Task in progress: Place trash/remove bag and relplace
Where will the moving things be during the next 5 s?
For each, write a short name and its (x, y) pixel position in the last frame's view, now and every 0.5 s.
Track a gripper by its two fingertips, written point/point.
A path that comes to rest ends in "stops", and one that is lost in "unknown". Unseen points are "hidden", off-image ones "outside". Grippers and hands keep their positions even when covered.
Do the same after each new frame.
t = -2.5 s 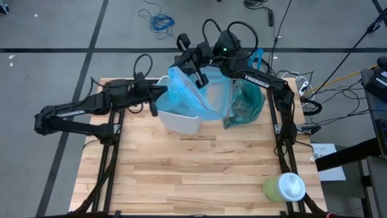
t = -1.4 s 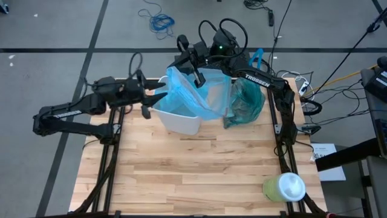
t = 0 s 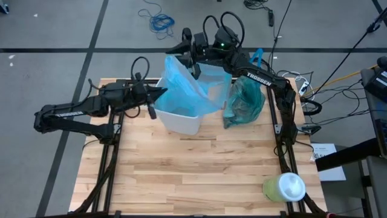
light blue trash bag: (191, 90) (190, 86) (189, 83) (187, 82) (186, 83) (186, 84) (186, 84) (186, 84) (185, 87) (183, 90) (183, 92)
robot's left gripper: (168, 89)/(168, 89) (159, 91)/(159, 91) (153, 92)/(153, 92) (153, 92)/(153, 92) (153, 93)/(153, 93) (153, 94)/(153, 94) (154, 94)/(154, 94) (149, 88)/(152, 93) (141, 82)/(144, 90) (150, 75)/(153, 84) (167, 77)/(170, 86)
robot's right gripper: (168, 55)/(167, 51) (176, 50)/(175, 38) (189, 33)/(191, 21) (206, 56)/(207, 45) (200, 75)/(202, 67) (210, 73)/(213, 66) (200, 80)/(201, 75) (191, 83)/(191, 83) (184, 92)/(184, 92) (175, 109)/(175, 109) (176, 111)/(176, 111)

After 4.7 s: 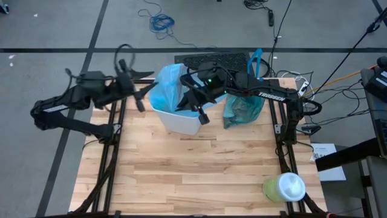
light blue trash bag: (183, 91) (184, 92) (184, 93) (181, 93) (178, 93) (179, 91) (179, 88) (175, 88) (171, 91) (173, 95) (171, 107)
robot's left gripper: (156, 74)/(160, 83) (169, 78)/(172, 87) (174, 85)/(174, 86) (158, 78)/(158, 78) (149, 79)/(149, 79) (145, 80)/(145, 80) (139, 77)/(139, 77) (133, 75)/(133, 75) (140, 83)/(140, 83) (142, 82)/(142, 82) (143, 83)/(143, 83)
robot's right gripper: (175, 109)/(175, 109) (176, 111)/(176, 111) (176, 110)/(176, 110) (177, 105)/(177, 105) (166, 102)/(165, 95) (185, 80)/(186, 66) (201, 96)/(201, 84) (190, 101)/(190, 96) (172, 98)/(172, 98) (181, 107)/(181, 107) (184, 122)/(184, 122)

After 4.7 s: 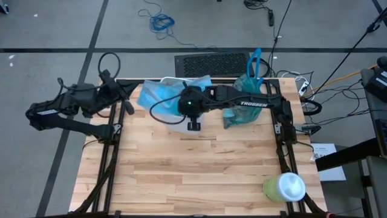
light blue trash bag: (173, 96) (170, 112) (167, 103) (161, 95) stops
white plastic bin: (180, 105) (176, 114) (167, 110) (164, 105) stops
robot's left gripper: (142, 82)/(142, 82) (144, 84)/(144, 84) (143, 84)/(143, 84) (141, 84)/(141, 84) (139, 94)/(139, 94) (144, 95)/(146, 100) (144, 91)/(147, 97) (146, 88)/(146, 88) (141, 83)/(141, 83) (144, 94)/(145, 99) (143, 103)/(143, 111)
robot's right gripper: (183, 112)/(183, 112) (184, 127)/(184, 127) (180, 120)/(180, 120) (180, 98)/(180, 98) (185, 99)/(185, 98) (176, 79)/(178, 70) (167, 82)/(170, 76) (175, 72)/(175, 72) (180, 76)/(180, 76) (181, 95)/(179, 85) (176, 99)/(174, 92)

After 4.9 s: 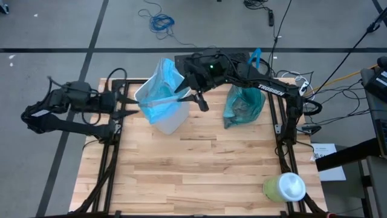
robot's left gripper: (142, 104)/(141, 111) (147, 97)/(148, 104) (148, 88)/(148, 88) (144, 76)/(144, 76) (142, 82)/(142, 82) (145, 91)/(145, 91) (148, 105)/(148, 105) (146, 107)/(146, 107) (147, 109)/(147, 109) (149, 113)/(149, 113) (150, 115)/(150, 115)
robot's right gripper: (178, 99)/(175, 92) (175, 97)/(175, 96) (172, 81)/(172, 81) (170, 81)/(170, 81) (173, 84)/(173, 84) (168, 96)/(168, 96) (170, 102)/(170, 102) (173, 105)/(173, 105) (176, 115)/(176, 115) (179, 98)/(181, 94) (181, 77)/(188, 68)

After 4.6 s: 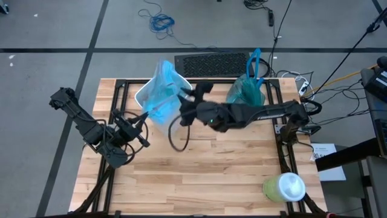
light blue trash bag: (164, 94) (164, 94) (165, 95) (166, 97) (167, 100) (167, 99) (166, 97) (164, 94) (174, 105) (184, 115) (188, 120)
white plastic bin: (164, 103) (164, 103) (164, 103) (164, 103) (164, 103) (164, 103) (164, 103) (164, 104) (172, 110) (180, 117) (183, 121)
robot's left gripper: (149, 113)/(149, 113) (150, 115)/(150, 115) (153, 116)/(153, 116) (160, 124)/(160, 124) (167, 133)/(167, 133) (166, 129)/(166, 131) (163, 123)/(165, 129) (146, 110)/(149, 114) (144, 110)/(147, 115) (144, 109)/(146, 114) (151, 120)/(152, 125)
robot's right gripper: (179, 95)/(182, 89) (181, 76)/(188, 67) (175, 88)/(181, 81) (184, 70)/(184, 70) (187, 71)/(187, 71) (192, 69)/(192, 69) (194, 70)/(194, 70) (195, 77)/(195, 77) (186, 84)/(189, 80) (188, 87)/(188, 87) (196, 108)/(196, 108)

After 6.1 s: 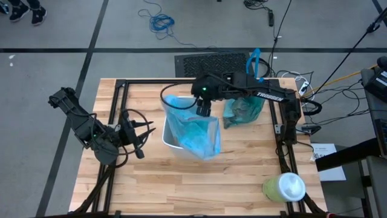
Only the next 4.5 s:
light blue trash bag: (192, 128) (192, 126) (192, 125) (192, 123) (192, 118) (195, 115) (196, 113) (196, 114) (196, 117) (197, 117)
robot's left gripper: (154, 123)/(156, 128) (154, 122)/(155, 127) (153, 122)/(155, 127) (158, 114)/(160, 119) (169, 112)/(169, 112) (174, 101)/(174, 101) (167, 94)/(167, 94) (167, 94)/(167, 94) (165, 96)/(165, 96) (166, 99)/(166, 99)
robot's right gripper: (196, 100)/(199, 91) (196, 100)/(197, 90) (193, 119)/(192, 109) (191, 105)/(191, 105) (192, 88)/(192, 88) (195, 84)/(195, 84) (203, 79)/(203, 79) (206, 88)/(206, 88) (209, 92)/(209, 92) (209, 98)/(209, 98)

